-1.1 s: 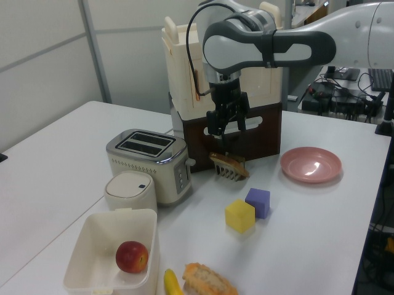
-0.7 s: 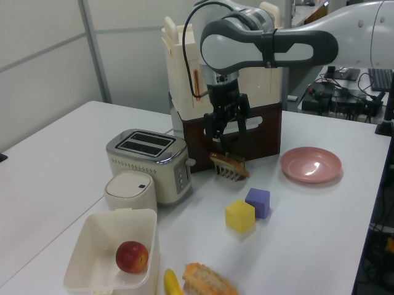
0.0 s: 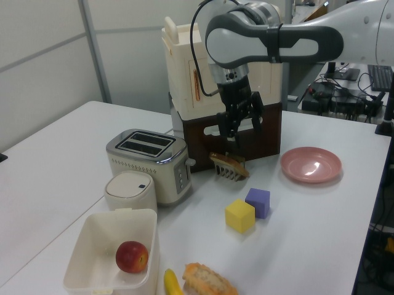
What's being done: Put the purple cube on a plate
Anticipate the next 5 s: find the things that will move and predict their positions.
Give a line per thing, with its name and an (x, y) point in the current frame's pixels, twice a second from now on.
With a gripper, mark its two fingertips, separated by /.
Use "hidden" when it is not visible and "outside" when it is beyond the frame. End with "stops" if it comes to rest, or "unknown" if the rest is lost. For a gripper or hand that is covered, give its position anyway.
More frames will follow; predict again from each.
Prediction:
purple cube: (257, 203) (257, 203) (257, 203) (256, 204) (255, 205) (255, 205) (258, 199) (262, 184) (273, 153) (303, 138) (314, 148)
gripper: (258, 132)/(238, 147) (270, 139)/(255, 156) (271, 162)/(259, 179) (269, 179)/(258, 197) (269, 176)/(259, 194) (261, 189)/(252, 209) (268, 183)/(259, 202) (270, 183)/(264, 202) (275, 157)/(270, 168) (320, 132)/(317, 142) (317, 141)/(314, 157)

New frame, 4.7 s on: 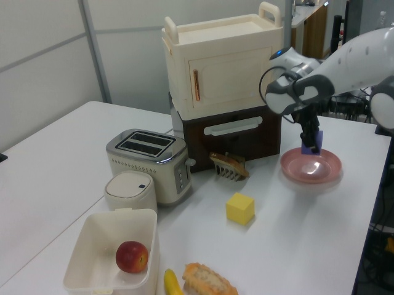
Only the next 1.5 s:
purple cube: (311, 143) (317, 153) (318, 156) (318, 156)
gripper: (320, 141)/(317, 151) (312, 141)/(308, 157) (268, 132)/(254, 149) (239, 145)/(222, 163)

